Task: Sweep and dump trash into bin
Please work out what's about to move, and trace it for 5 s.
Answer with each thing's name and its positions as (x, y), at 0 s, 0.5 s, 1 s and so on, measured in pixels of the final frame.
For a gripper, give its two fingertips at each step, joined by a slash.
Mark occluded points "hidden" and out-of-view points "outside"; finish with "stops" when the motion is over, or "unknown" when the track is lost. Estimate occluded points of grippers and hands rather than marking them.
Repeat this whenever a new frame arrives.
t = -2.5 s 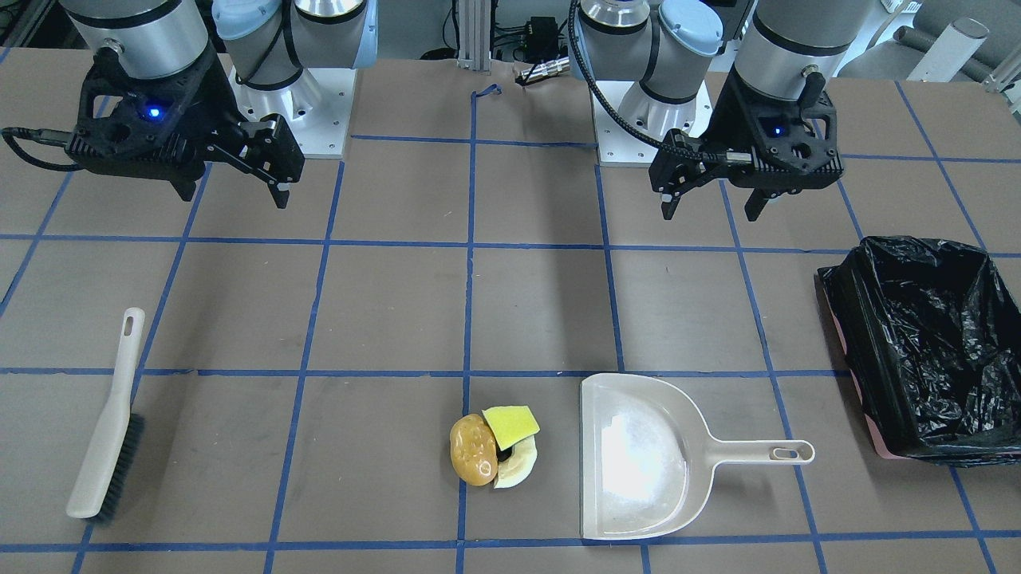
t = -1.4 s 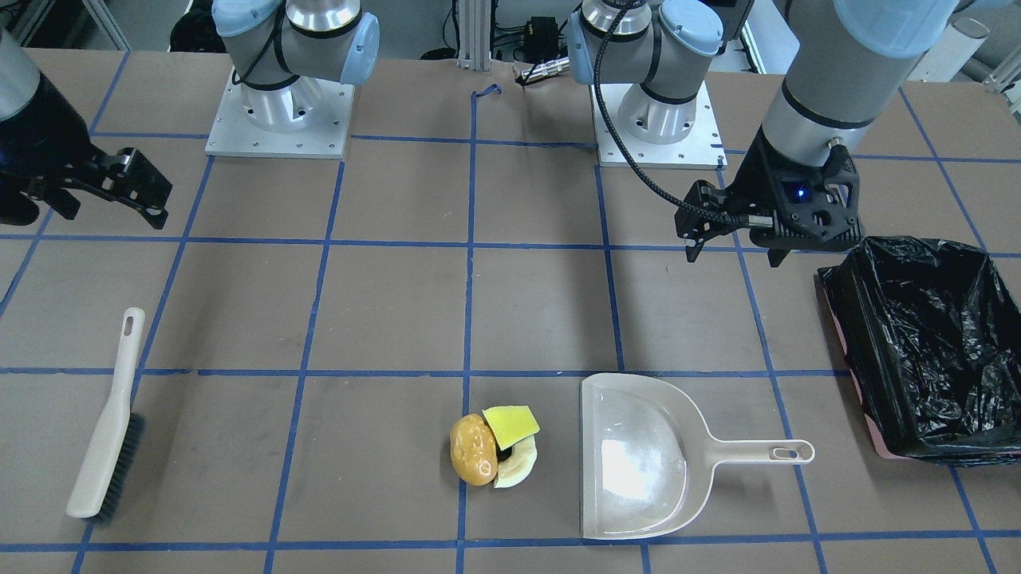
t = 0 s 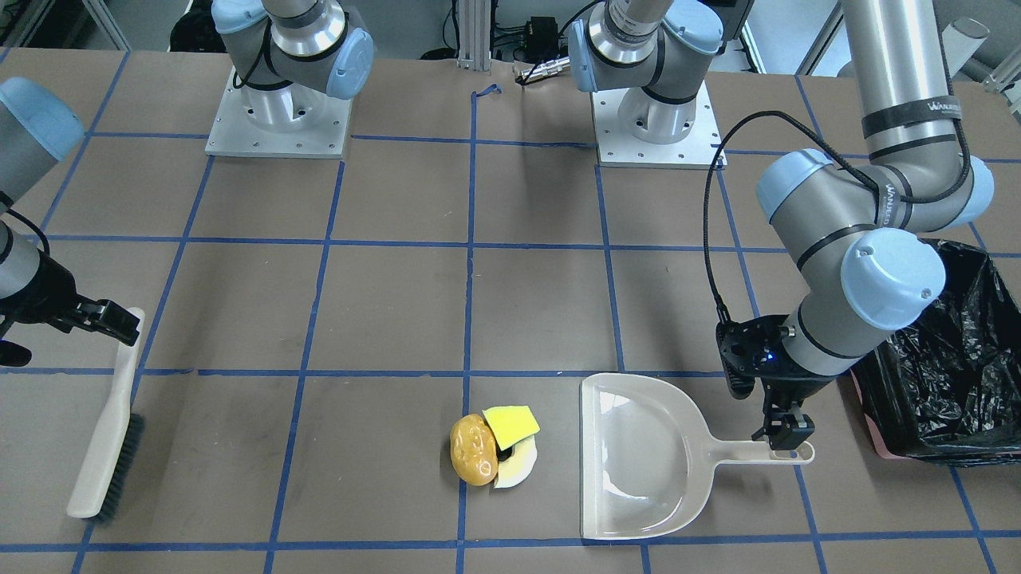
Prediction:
white hand brush: (108, 423) (108, 423) (108, 423) (107, 423) (133, 417) (170, 409) (207, 401) (283, 395) (360, 393) (400, 397) (440, 401)
robot's left gripper: (755, 438)/(738, 377) (758, 476)/(751, 412) (757, 481)/(745, 418) (760, 487)/(747, 426) (758, 474)/(751, 444) stops
robot's right gripper: (132, 340)/(73, 328) (144, 354)/(91, 347) (154, 360)/(105, 355) (149, 361)/(118, 359) (141, 360)/(124, 359) (174, 356)/(155, 354) (228, 336)/(210, 335) (313, 328)/(295, 327) (396, 328)/(379, 326) (449, 336)/(433, 334) (474, 330)/(458, 327)

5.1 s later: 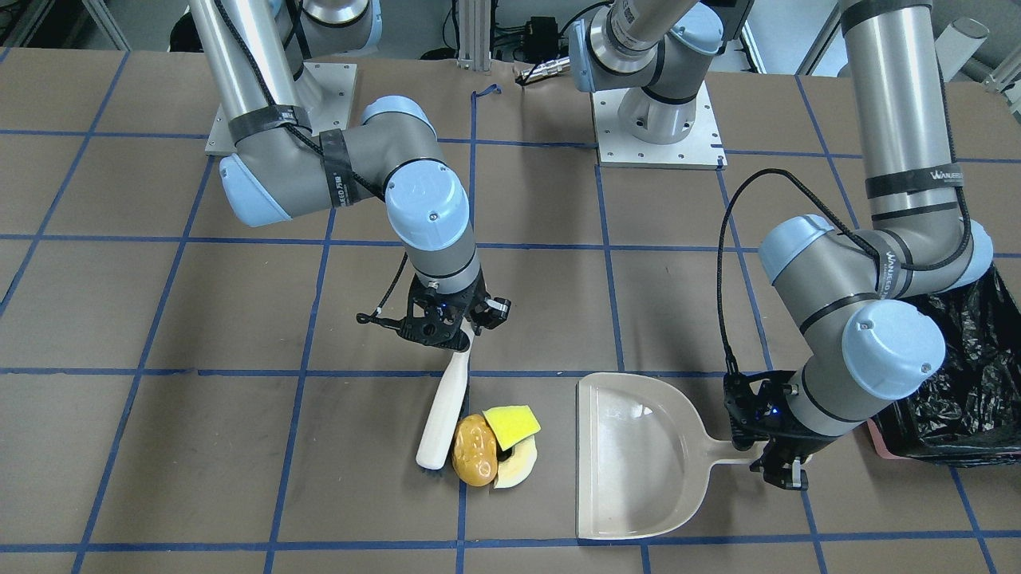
white hand brush: (447, 402) (476, 402) (505, 402) (540, 397) (582, 387) (589, 376) (563, 388) (526, 420) (510, 442) (508, 457) (519, 457)
orange-brown potato: (474, 450) (500, 455) (526, 461) (551, 469) (577, 478) stops
yellow sponge: (512, 424) (539, 427) (566, 429) (591, 432) (615, 434) (624, 435) stops
pale curved food piece: (514, 462) (539, 466) (564, 469) (588, 473) (611, 477) stops
robot's right gripper: (478, 329)/(462, 326) (507, 335)/(492, 331) (534, 339)/(519, 335) (569, 328)/(554, 324) (618, 314)/(602, 310) (630, 302)/(614, 299) (596, 290)/(579, 286) (535, 326)/(518, 324) (513, 370)/(495, 370) (518, 379)/(501, 378) (538, 372)/(521, 370)

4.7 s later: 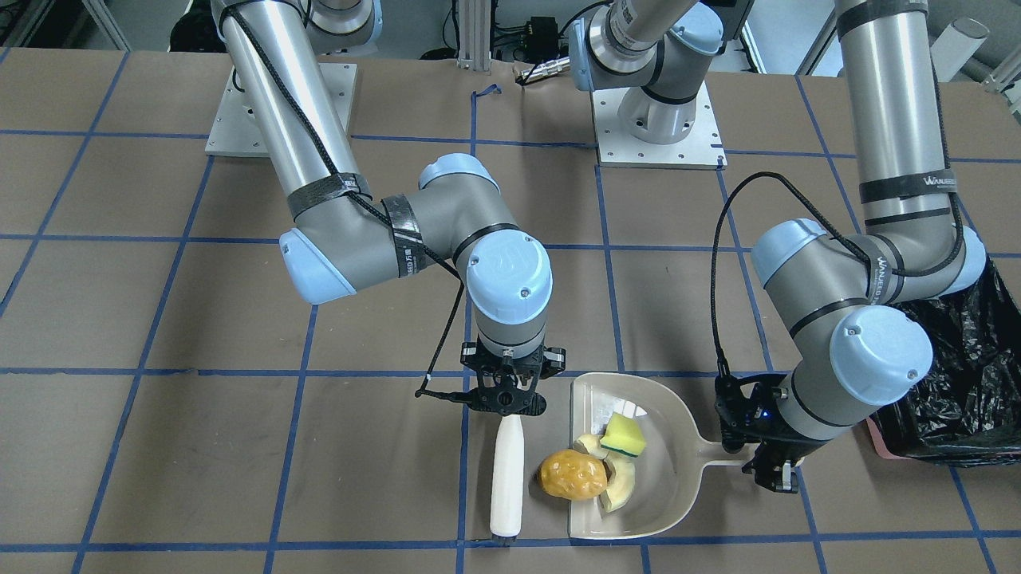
white hand brush: (507, 462) (525, 454) (544, 448) (562, 443) (556, 436) (451, 441) (346, 447) (246, 450) (177, 437) (109, 425) (90, 422)
white dustpan: (654, 456) (654, 456) (653, 456) (652, 456) (653, 454) (666, 444) (679, 433) (705, 418) (809, 370) (913, 323) (962, 288)
orange-brown potato: (573, 475) (574, 475) (590, 478) (606, 480) (617, 477) (633, 469) (650, 460) (680, 448) (802, 410) (923, 373) (951, 351)
yellow sponge: (624, 435) (624, 435) (630, 434) (638, 432) (648, 430) (663, 419) (678, 408) (706, 392) (814, 346) (921, 299) (960, 278)
pale curved food piece: (614, 474) (614, 474) (623, 473) (633, 471) (643, 467) (657, 456) (670, 445) (697, 429) (808, 380) (919, 332) (962, 312)
robot's left gripper: (745, 472)/(742, 449) (745, 472)/(742, 449) (744, 472)/(741, 449) (744, 472)/(740, 450) (743, 473)/(740, 450) (741, 471)/(738, 448) (750, 467)/(745, 444) (800, 420)/(792, 396) (911, 340)/(899, 317) outside/(1014, 283) outside
robot's right gripper: (523, 378)/(506, 376) (545, 370)/(528, 367) (563, 369)/(547, 367) (584, 361)/(567, 358) (593, 354)/(577, 351) (551, 359)/(534, 356) (448, 365)/(428, 362) (277, 373)/(257, 370) (157, 373)/(139, 370) (120, 357)/(103, 355) (127, 355)/(109, 355)

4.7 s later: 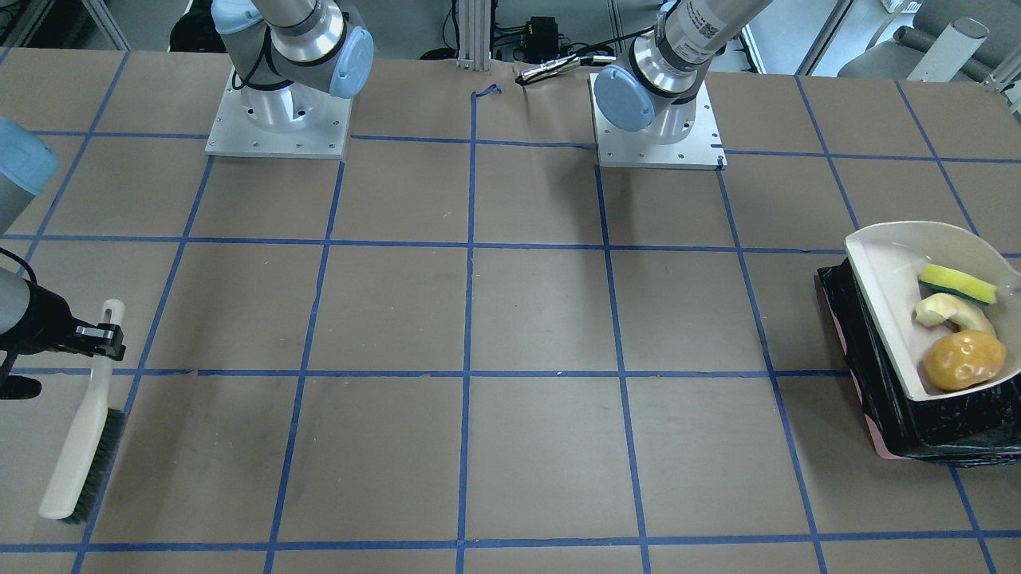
white hand brush: (86, 421) (91, 422) (97, 423) (102, 424) (108, 417) stops
white dustpan: (948, 308) (969, 279) (990, 250) (1011, 221) (1010, 248) (980, 280) (895, 318) (810, 356) (738, 398) (674, 442) (666, 448)
orange-brown potato: (964, 360) (945, 346) (927, 332) (908, 318) hidden hidden hidden hidden hidden hidden hidden
yellow sponge: (957, 284) (961, 275) (965, 266) (968, 257) (934, 279) (911, 293) (911, 293) (911, 293) hidden hidden hidden
pale curved food piece: (956, 316) (965, 310) (975, 304) (984, 298) (948, 322) (924, 338) hidden hidden hidden hidden hidden
robot's left gripper: outside outside outside outside outside outside outside (964, 357)/(955, 333) (831, 424)/(825, 401) (768, 458)/(764, 435) (761, 467)/(757, 444)
robot's right gripper: (121, 355)/(103, 354) (129, 356)/(111, 356) (133, 356)/(116, 356) (133, 356)/(112, 356) (135, 357)/(84, 356) (112, 343)/(49, 344) (166, 288)/(102, 293) (258, 239)/(168, 247) stops

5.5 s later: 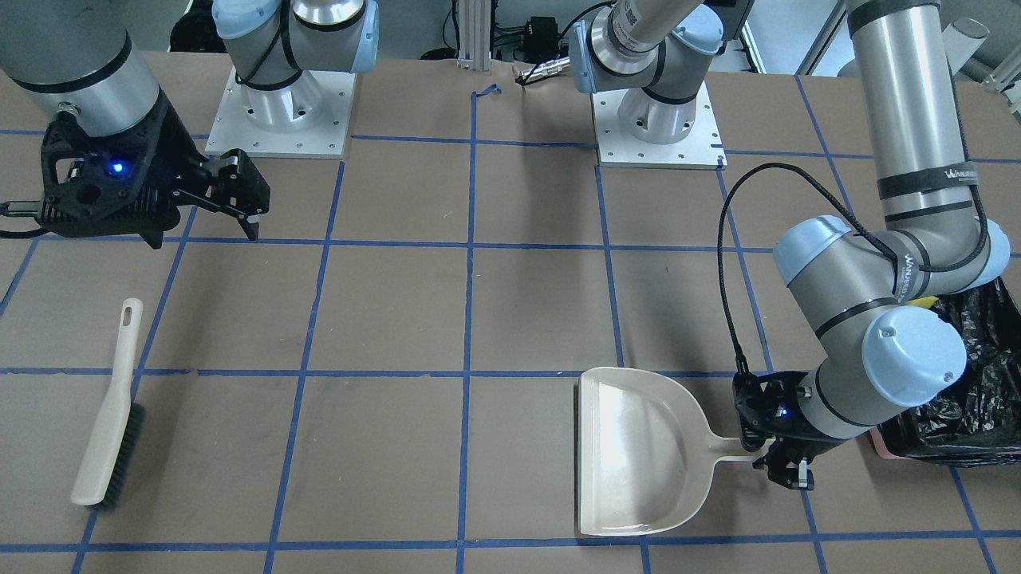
robot's left gripper: (756, 467)/(752, 444) (756, 468)/(752, 446) (754, 467)/(750, 444) (754, 466)/(749, 443) (752, 467)/(747, 444) (760, 479)/(747, 426) (769, 449)/(750, 395) (801, 354)/(748, 299) (782, 241)/(712, 204) (726, 224)/(648, 209) (733, 186)/(658, 192)

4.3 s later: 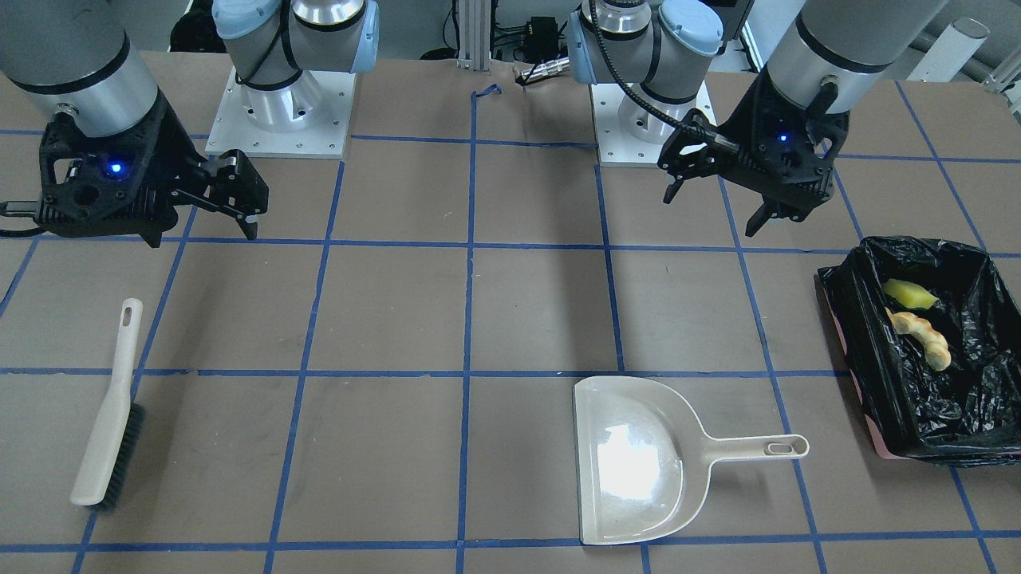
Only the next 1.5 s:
robot's left gripper: (740, 231)/(666, 202) (732, 199)/(655, 197) (739, 186)/(664, 194) (737, 199)/(662, 207)

